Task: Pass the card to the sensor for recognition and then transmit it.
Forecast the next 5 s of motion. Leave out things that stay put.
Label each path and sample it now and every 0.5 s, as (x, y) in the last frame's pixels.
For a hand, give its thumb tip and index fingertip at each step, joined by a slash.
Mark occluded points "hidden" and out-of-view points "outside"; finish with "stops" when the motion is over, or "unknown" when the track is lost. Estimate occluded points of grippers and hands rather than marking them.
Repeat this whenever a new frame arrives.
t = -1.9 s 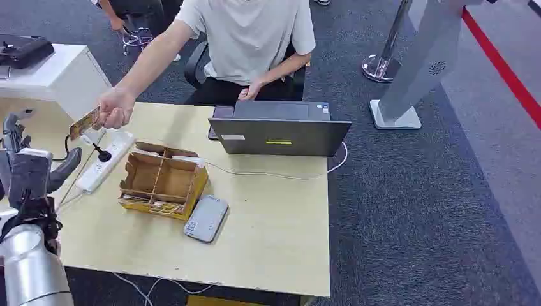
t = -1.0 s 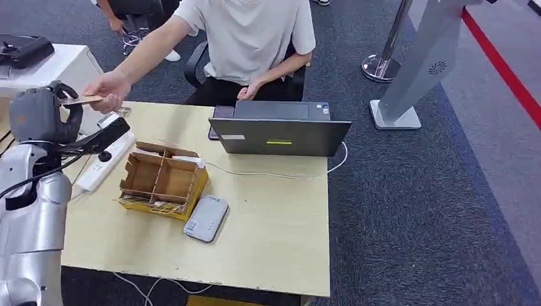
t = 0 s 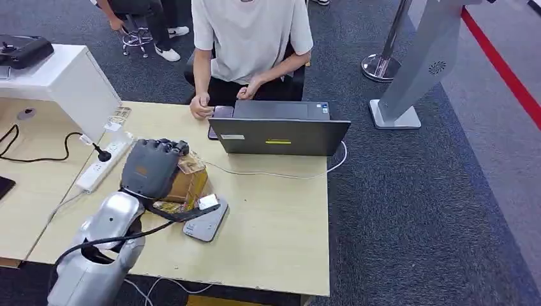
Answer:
tan printed card: (189, 163) (202, 183) (197, 204) (195, 216) (195, 215) (187, 176) (148, 93) (162, 108) (177, 123) stops
five-fingered robot hand: (180, 165)/(185, 150) (198, 181)/(203, 169) (195, 202)/(201, 187) (193, 213)/(200, 198) (193, 213)/(200, 198) (184, 176)/(191, 161) (140, 97)/(144, 77) (157, 132)/(161, 95) (175, 167)/(177, 112) (165, 197)/(170, 145) (161, 216)/(169, 167)
human hand on the left: (206, 105)/(208, 112) (206, 105)/(209, 112) (196, 103)/(200, 111) (198, 104)/(201, 112) (198, 104)/(201, 111) (187, 98)/(191, 110) (155, 79)/(154, 106) (163, 96)/(160, 113) (171, 113)/(167, 119) (193, 109)/(194, 115) (207, 105)/(210, 112)
human hand on the right: (241, 90)/(238, 97) (241, 90)/(239, 97) (241, 93)/(239, 100) (242, 93)/(243, 100) (236, 92)/(238, 99) (230, 90)/(229, 99) (234, 94)/(233, 102) stops

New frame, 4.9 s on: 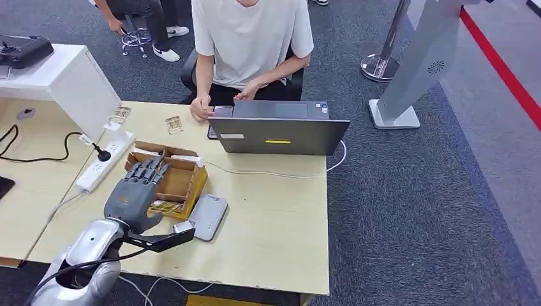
yellowish printed card: (167, 207) (167, 207) (167, 207) (167, 207) (167, 207) (167, 207) (167, 207) (167, 207) (169, 203) (174, 193) (179, 182)
five-fingered robot hand: (161, 216)/(167, 166) (164, 220)/(173, 170) (165, 223)/(174, 174) (163, 225)/(172, 177) (163, 224)/(170, 175) (159, 225)/(164, 175) (157, 226)/(161, 178) (159, 220)/(162, 189) (163, 208)/(165, 196) (167, 199)/(168, 188) (172, 190)/(170, 179)

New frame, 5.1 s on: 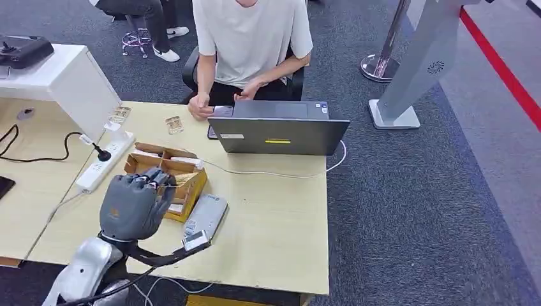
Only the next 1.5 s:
yellowish printed card: (180, 180) (134, 121) (107, 90) (108, 96)
five-fingered robot hand: (172, 188)/(171, 178) (129, 128)/(127, 116) (104, 97)/(103, 83) (106, 103)/(106, 90)
human hand on the left: (203, 106)/(209, 112) (139, 81)/(146, 106) (104, 77)/(110, 102) (109, 93)/(112, 101)

